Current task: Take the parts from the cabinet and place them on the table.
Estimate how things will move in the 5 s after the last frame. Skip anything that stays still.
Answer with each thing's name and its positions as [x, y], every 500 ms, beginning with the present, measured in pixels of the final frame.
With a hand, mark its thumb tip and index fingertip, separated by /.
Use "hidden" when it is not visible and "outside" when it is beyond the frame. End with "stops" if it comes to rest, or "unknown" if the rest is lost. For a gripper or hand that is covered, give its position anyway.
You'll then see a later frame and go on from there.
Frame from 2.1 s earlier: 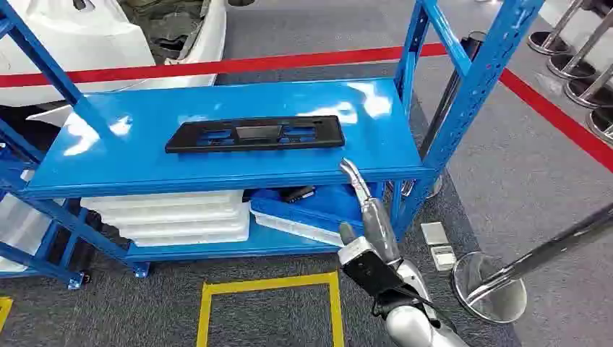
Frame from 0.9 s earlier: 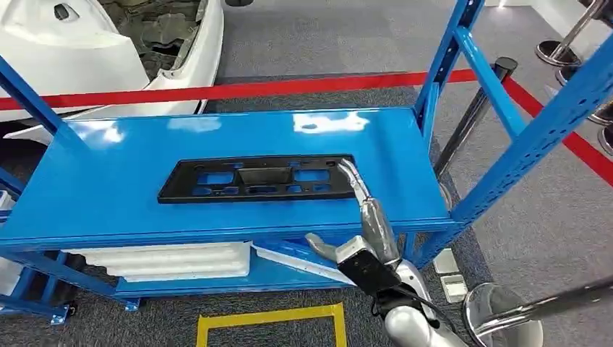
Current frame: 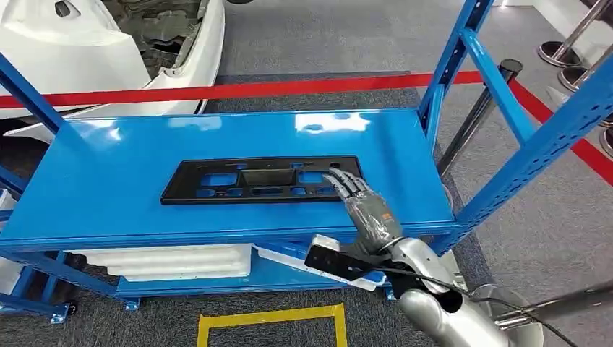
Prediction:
right robot hand: [324, 233]/[324, 175] [333, 224]/[326, 166] [331, 231]/[304, 179] [329, 233]/[302, 187] [330, 225]/[312, 182] [332, 217]/[319, 175] [333, 215]/[323, 169] [333, 212]/[324, 164] [331, 207]/[321, 160] [337, 200]/[327, 155] [341, 194]/[335, 165]

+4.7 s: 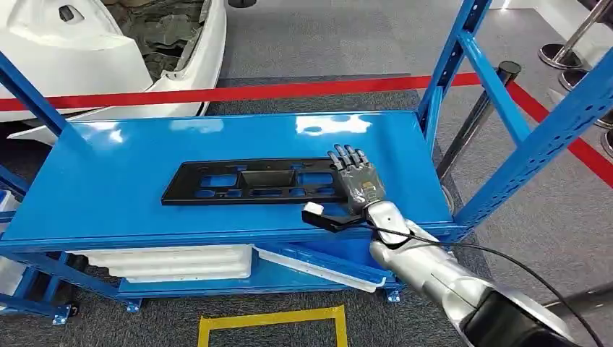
black plastic license plate holder: [263, 181] [264, 182] [264, 179] [248, 166] [216, 159] [206, 172] [215, 165] [223, 146] [231, 137] [236, 136] [236, 135]
right robot hand: [339, 198]/[329, 153] [342, 191]/[338, 173] [342, 190]/[337, 171] [342, 180]/[335, 160] [355, 179]/[345, 153] [366, 202]/[354, 170] [371, 217]/[361, 183] stops

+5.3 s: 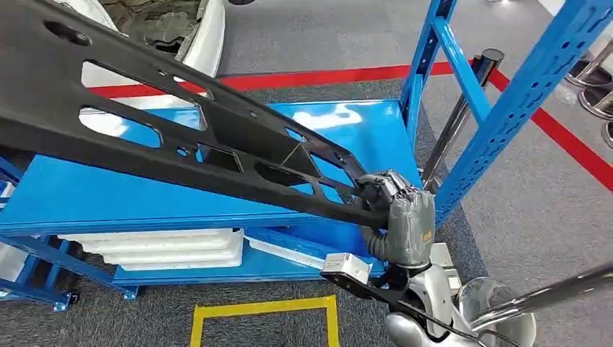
black plastic license plate holder: [230, 135] [236, 136] [238, 135] [241, 133] [244, 132] [246, 133] [256, 127] [277, 111] [298, 94] [296, 95] [289, 99]
right robot hand: [367, 211]/[358, 179] [372, 213]/[365, 182] [371, 212]/[365, 182] [370, 211]/[364, 181] [371, 210]/[365, 181] [375, 212]/[368, 182] [376, 211]/[372, 183] [370, 205]/[374, 182] [364, 200]/[376, 180] [361, 200]/[373, 181] [359, 202]/[369, 182]

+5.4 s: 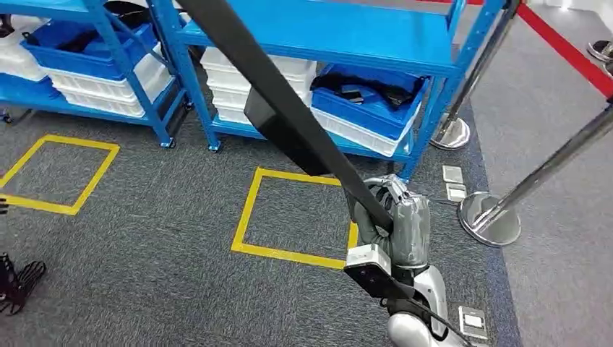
black plastic license plate holder: [283, 103] [296, 99] [295, 99] [297, 99] [289, 100] [294, 99] [291, 99] [294, 100] [281, 99] stops

